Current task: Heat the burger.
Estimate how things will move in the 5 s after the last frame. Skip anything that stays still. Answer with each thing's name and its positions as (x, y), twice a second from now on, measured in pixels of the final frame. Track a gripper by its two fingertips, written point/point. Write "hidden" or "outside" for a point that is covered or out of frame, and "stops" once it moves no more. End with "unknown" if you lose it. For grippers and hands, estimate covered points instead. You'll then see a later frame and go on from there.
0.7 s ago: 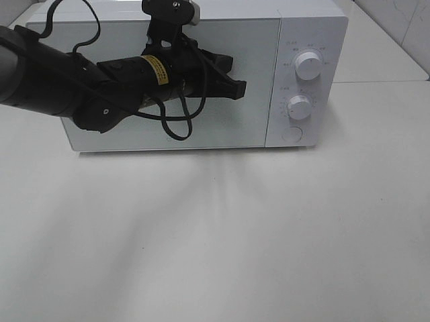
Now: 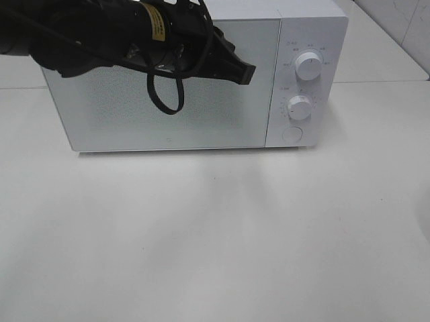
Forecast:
black robot gripper: (251, 75)/(233, 51) (216, 116)/(212, 75) (169, 142)/(172, 88) (40, 119)/(33, 63) outside outside outside outside outside outside outside

